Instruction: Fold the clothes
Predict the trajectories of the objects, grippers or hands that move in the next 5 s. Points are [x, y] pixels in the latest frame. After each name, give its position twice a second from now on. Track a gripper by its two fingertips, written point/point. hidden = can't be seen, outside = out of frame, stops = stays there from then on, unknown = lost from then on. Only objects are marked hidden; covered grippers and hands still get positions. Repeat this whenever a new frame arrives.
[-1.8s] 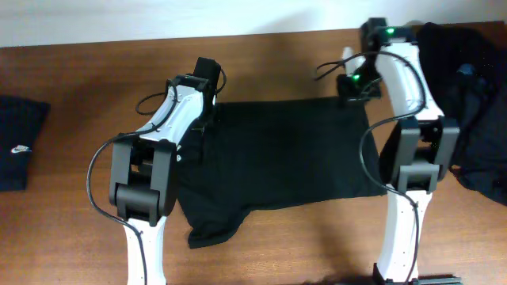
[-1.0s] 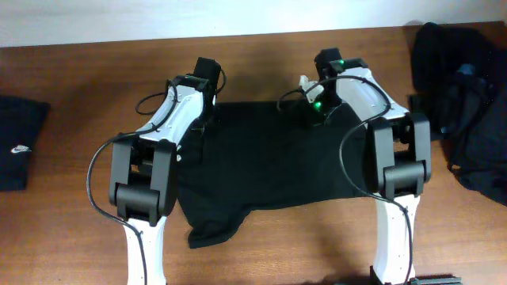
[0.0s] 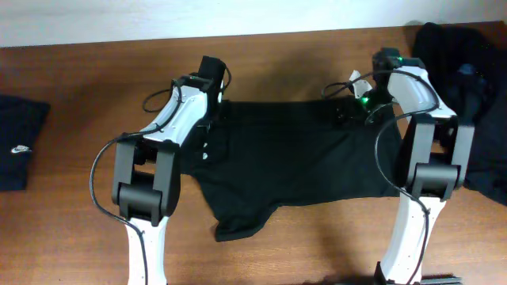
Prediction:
black T-shirt: [284, 155] [284, 155] [284, 155] [284, 155] [269, 154] [259, 154] stops
robot's left gripper: [217, 122]/[217, 122] [201, 96]/[219, 94] [240, 138]/[244, 138] [222, 152]/[226, 152] [185, 146]/[187, 146] [178, 145]/[184, 144] [150, 106]/[185, 100] [128, 164]/[176, 158] [163, 206]/[201, 197] [172, 197]/[208, 188] [170, 191]/[206, 182]
robot's right gripper: [336, 125]/[354, 127] [347, 100]/[373, 102] [367, 102]/[403, 109] [365, 115]/[401, 122] [360, 114]/[396, 121] [333, 117]/[368, 116] [338, 112]/[376, 111] [367, 152]/[414, 152] [366, 185]/[411, 186] [391, 178]/[424, 187] [363, 174]/[395, 187]

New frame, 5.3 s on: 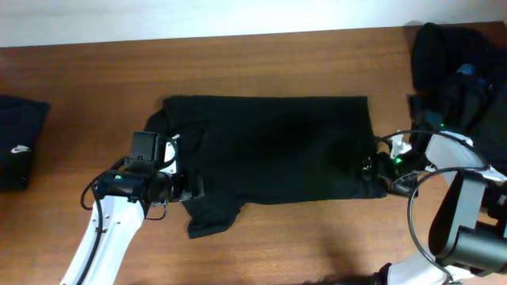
robot's left gripper: [168, 191]/[204, 182] [166, 192]/[203, 184] [156, 194]/[194, 186] [156, 195]/[194, 187] [156, 195]/[194, 187] [162, 198]/[188, 192] [168, 198]/[183, 195] [185, 218]/[185, 218] [181, 228]/[198, 222] [187, 220]/[203, 214] [202, 230]/[202, 230]
robot's right gripper: [359, 179]/[389, 193] [364, 186]/[397, 200] [366, 187]/[396, 200] [370, 190]/[394, 200] [361, 189]/[379, 194] [364, 189]/[380, 193] [370, 190]/[377, 191] stops

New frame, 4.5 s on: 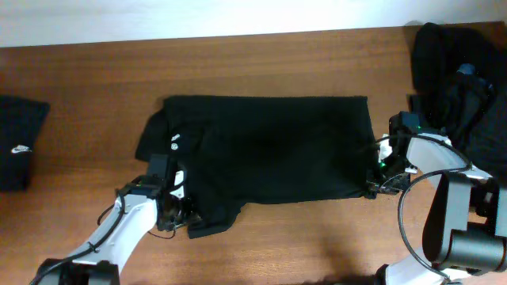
black T-shirt: [259, 154] [258, 155] [257, 156] [256, 156] [255, 153] [253, 148] [253, 143] [252, 141] stops
robot's left gripper: [187, 220]/[203, 214] [202, 230]/[202, 230] [189, 220]/[192, 219] [189, 220]/[191, 219] [189, 198]/[191, 198] [188, 189]/[190, 188] [181, 180]/[183, 179] [182, 168]/[184, 167] [179, 158]/[181, 156] [180, 151]/[182, 150] [174, 147]/[176, 146]
robot's right gripper: [370, 190]/[377, 191] [370, 190]/[377, 192] [370, 191]/[374, 192] [371, 185]/[371, 185] [371, 176]/[372, 176] [370, 172]/[371, 172] [369, 159]/[370, 159] [368, 149]/[369, 150] [368, 139]/[368, 139] [357, 129]/[357, 129] [358, 131]/[359, 131]

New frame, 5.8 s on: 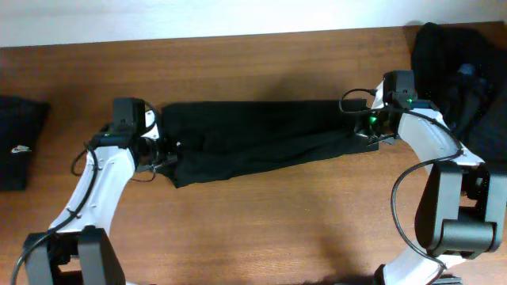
robot's left gripper: [164, 157]/[177, 151] [173, 162]/[188, 159] [177, 157]/[194, 156] [177, 156]/[193, 154] [181, 157]/[188, 157] [182, 157]/[187, 157] [186, 162]/[186, 162] [179, 150]/[179, 150] [179, 141]/[179, 141] [179, 138]/[179, 138] [177, 136]/[180, 136]
robot's right gripper: [360, 130]/[360, 130] [360, 129]/[360, 129] [360, 130]/[360, 130] [360, 130]/[360, 131] [360, 130]/[361, 130] [360, 130]/[361, 131] [360, 130]/[361, 131] [361, 131]/[361, 131] [356, 127]/[368, 131] [350, 116]/[384, 122] [365, 126]/[365, 126]

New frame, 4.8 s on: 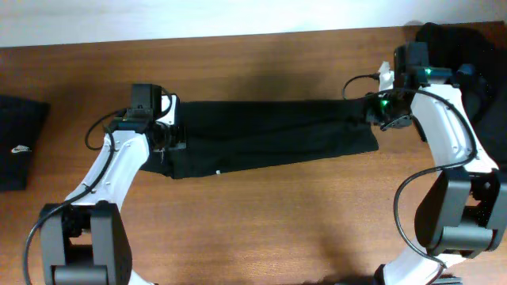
robot's left gripper: [178, 137]/[180, 137] [177, 136]/[180, 136] [177, 135]/[180, 135] [177, 136]/[180, 136] [163, 113]/[169, 113] [160, 143]/[184, 141] [168, 147]/[194, 145] [173, 154]/[197, 152] [171, 155]/[195, 153] [168, 150]/[192, 149] [172, 155]/[190, 154]
robot's right gripper: [362, 119]/[378, 121] [356, 130]/[356, 130] [352, 127]/[352, 127] [349, 110]/[349, 110] [346, 98]/[351, 98] [356, 132]/[358, 132] [355, 138]/[355, 138] [353, 146]/[353, 146] stops

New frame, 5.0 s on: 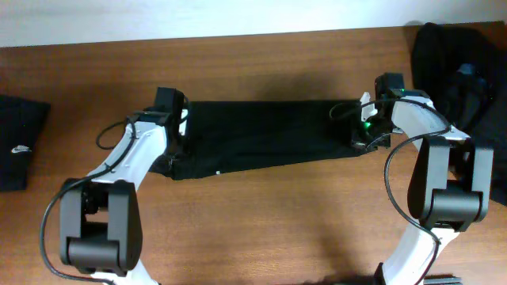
robot's left gripper: [172, 155]/[190, 154] [179, 155]/[181, 155] [178, 136]/[183, 136] [173, 116]/[190, 116] [182, 143]/[205, 143] [216, 150]/[236, 157] [215, 144]/[234, 155] [212, 147]/[227, 158] [211, 151]/[225, 162] [219, 157]/[232, 169] [215, 153]/[226, 163]

